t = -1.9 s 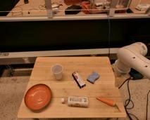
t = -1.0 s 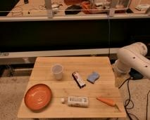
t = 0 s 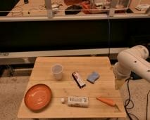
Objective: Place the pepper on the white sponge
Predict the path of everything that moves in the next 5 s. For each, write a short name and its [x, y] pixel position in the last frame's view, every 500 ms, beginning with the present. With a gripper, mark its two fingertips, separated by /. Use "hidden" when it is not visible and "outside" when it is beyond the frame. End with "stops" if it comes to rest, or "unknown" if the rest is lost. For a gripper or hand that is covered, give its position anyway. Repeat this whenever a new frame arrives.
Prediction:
robot's right gripper: [116, 88]/[110, 71] [116, 91]/[109, 73] [115, 95]/[108, 77] [113, 99]/[106, 81] [112, 103]/[105, 85] [111, 105]/[104, 88] [110, 107]/[103, 90] [109, 108]/[102, 91] [109, 108]/[101, 92] stops

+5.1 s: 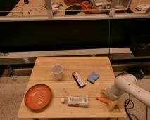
orange toy carrot: [108, 102] [108, 102] [108, 102] [108, 102] [108, 102] [108, 102] [108, 102] [107, 102] [107, 102] [106, 101] [104, 99]
robot's right gripper: [109, 108]/[100, 92] [108, 108]/[100, 92] [108, 108]/[99, 92] [108, 108]/[99, 92] [108, 108]/[98, 92] [108, 107]/[98, 92] [108, 108]/[98, 92] [107, 108]/[98, 92] [106, 106]/[98, 94] [106, 105]/[99, 95] [105, 104]/[100, 96]

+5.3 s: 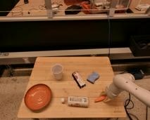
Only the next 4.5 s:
orange toy carrot: [103, 98] [102, 95] [101, 88] [97, 84] [92, 80] [90, 77] [91, 76] stops
robot's right gripper: [103, 100]/[102, 98] [102, 95]/[101, 94] [101, 88]/[100, 86] [96, 84]/[95, 83] [91, 80]/[91, 79] [91, 77]/[90, 76] [91, 75]/[90, 74] [92, 77]/[88, 72] [94, 80]/[86, 69] [93, 79]/[86, 71]

